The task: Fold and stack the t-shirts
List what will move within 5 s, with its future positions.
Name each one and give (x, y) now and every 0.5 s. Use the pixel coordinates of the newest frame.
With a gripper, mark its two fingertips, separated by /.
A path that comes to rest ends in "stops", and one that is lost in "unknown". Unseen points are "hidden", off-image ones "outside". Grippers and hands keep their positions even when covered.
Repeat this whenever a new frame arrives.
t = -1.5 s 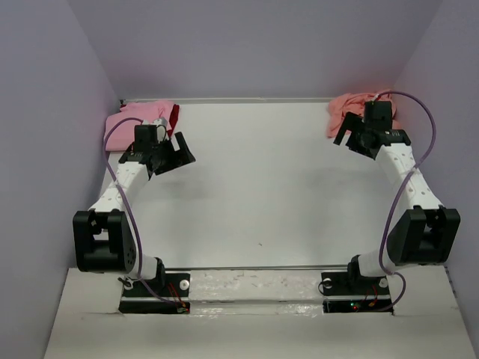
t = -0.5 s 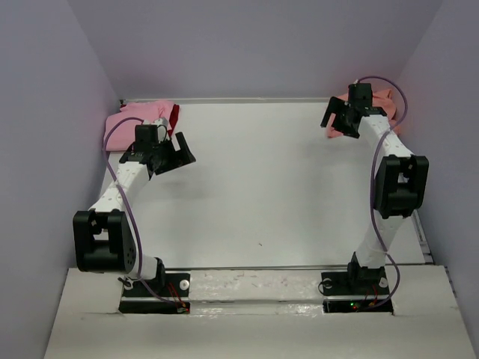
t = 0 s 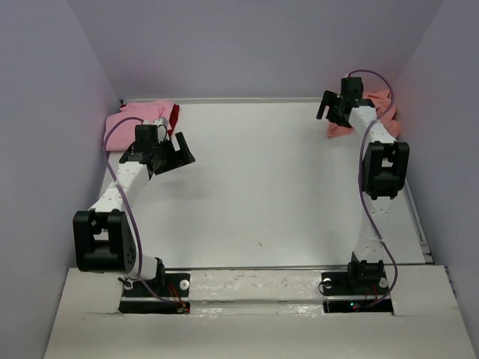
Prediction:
salmon t-shirt: (363, 115) (363, 115) (363, 115) (363, 115) (298, 149) (238, 174) (220, 164) (266, 154) (292, 149) (319, 143) (307, 146)
robot's left gripper: (174, 166)/(194, 159) (175, 167)/(195, 160) (175, 166)/(195, 159) (175, 166)/(195, 160) (172, 162)/(192, 154) (158, 158)/(178, 149) (156, 159)/(175, 149) (159, 156)/(177, 146) stops
robot's right gripper: (320, 118)/(339, 123) (325, 122)/(342, 127) (327, 131)/(340, 135) (328, 135)/(328, 135) (255, 160)/(255, 160) (242, 82)/(242, 82) (277, 68)/(277, 68) (292, 70)/(292, 70) (362, 78)/(362, 78) (400, 59)/(400, 59) (314, 98)/(314, 98)

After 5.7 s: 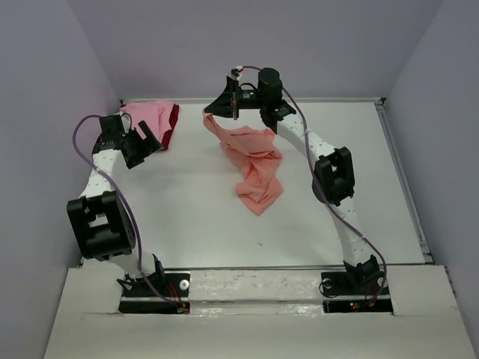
robot's left gripper: (145, 159)/(162, 147) (163, 148)/(175, 135) (181, 141)/(184, 130) (201, 139)/(203, 130) (203, 135)/(208, 129) (202, 139)/(213, 138) (201, 136)/(212, 137) (196, 132)/(207, 134) (201, 124)/(209, 126) (207, 127)/(207, 127) (207, 129)/(207, 129)
robot's right gripper: (203, 113)/(203, 113) (202, 127)/(202, 127) (202, 128)/(202, 128) (201, 125)/(201, 125) (201, 125)/(201, 125) (201, 124)/(201, 124) (200, 122)/(200, 122) (200, 123)/(200, 123) (201, 124)/(201, 124) (201, 123)/(201, 123) (201, 115)/(203, 126)

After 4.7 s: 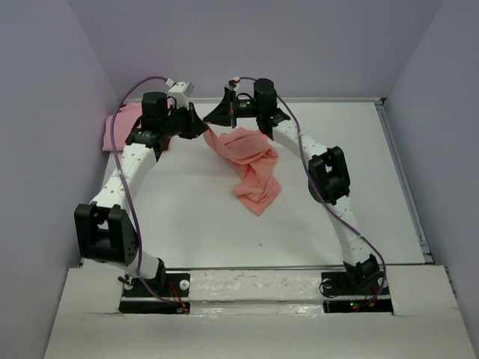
salmon t-shirt: (251, 162) (250, 162) (247, 160) (241, 159) (235, 157) (214, 135) (213, 132) (212, 131) (210, 134) stops
robot's left gripper: (208, 126)/(208, 126) (207, 129)/(207, 129) (204, 111)/(204, 111) (198, 107)/(198, 107) (197, 99)/(197, 99) (190, 27)/(190, 27) (198, 22)/(198, 22) (191, 21)/(191, 21) (184, 36)/(184, 36) (183, 38)/(183, 38) (180, 40)/(180, 40)
robot's right gripper: (202, 122)/(202, 122) (202, 113)/(204, 126) (225, 106)/(226, 116) (238, 133)/(246, 139) (257, 129)/(269, 133) (267, 133)/(278, 138) (249, 144)/(259, 149) (246, 148)/(255, 153) (241, 141)/(250, 146) (235, 154)/(245, 157) (246, 160)/(258, 161)

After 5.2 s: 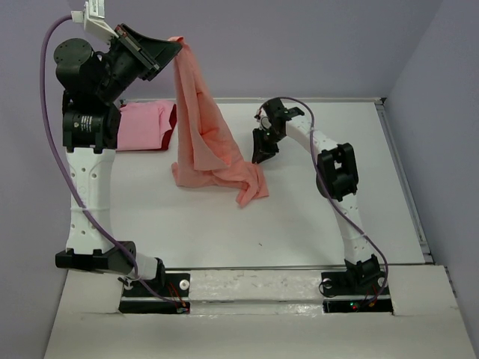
salmon t-shirt: (208, 138) (207, 139) (208, 140) (211, 143) (216, 145) (220, 151) (212, 152) stops
robot's left gripper: (178, 42)/(178, 42) (175, 44)/(175, 44) (172, 52)/(172, 52) (161, 68)/(161, 68) (169, 82)/(169, 82) (174, 46)/(174, 46) (176, 49)/(176, 49) (170, 47)/(170, 47) (181, 56)/(181, 56) (182, 61)/(182, 61) (180, 56)/(180, 56)
robot's right gripper: (253, 163)/(256, 163) (247, 166)/(258, 166) (253, 166)/(253, 166) (282, 160)/(282, 160) (296, 176)/(296, 176) (266, 216)/(266, 216) (247, 183)/(265, 185) (251, 171)/(266, 169) (238, 150)/(251, 149) (234, 147)/(246, 147) (241, 146)/(241, 146)

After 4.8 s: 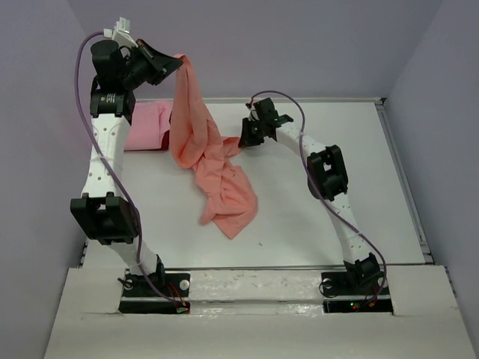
salmon t-shirt: (210, 153) (210, 152) (232, 141) (243, 133) (255, 122) (269, 144) (282, 169) (305, 198) (266, 209) (255, 214) (251, 211)
robot's left gripper: (181, 60)/(181, 60) (180, 57)/(180, 57) (181, 65)/(181, 65) (172, 69)/(172, 69) (154, 87)/(154, 87) (144, 75)/(144, 75) (125, 104)/(125, 104) (127, 121)/(127, 121) (137, 144)/(137, 144) (151, 169)/(151, 169) (152, 161)/(152, 161)
robot's right gripper: (239, 146)/(242, 146) (249, 141)/(249, 141) (273, 95)/(273, 95) (300, 64)/(300, 64) (341, 45)/(341, 45) (362, 45)/(362, 45) (409, 91)/(409, 91) outside (397, 119)/(397, 119) (361, 141)/(361, 141) (330, 135)/(330, 135)

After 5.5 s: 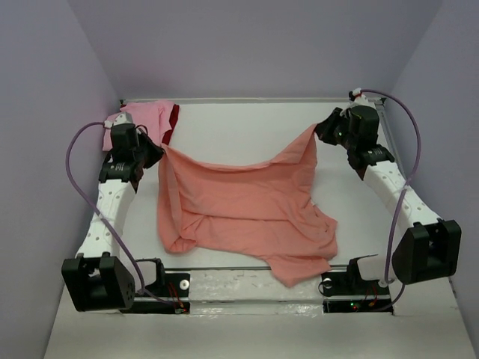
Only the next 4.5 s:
salmon t-shirt: (245, 208) (247, 198) (246, 191) (245, 186) (241, 183) (238, 180) stops
robot's left gripper: (162, 150)/(162, 150) (178, 126)/(178, 126) (180, 119)/(180, 119) (174, 122)/(174, 122) (161, 117)/(161, 117) (159, 116)/(163, 113) (158, 108)/(162, 105) (161, 115)/(165, 113) (174, 127)/(178, 125) (163, 161)/(168, 159)
robot's right gripper: (316, 126)/(316, 126) (309, 118)/(309, 118) (304, 104)/(304, 104) (305, 113)/(305, 113) (299, 107)/(311, 109) (293, 109)/(312, 115) (304, 129)/(316, 138) (299, 155)/(311, 165) (304, 160)/(308, 163) (305, 162)/(305, 162)

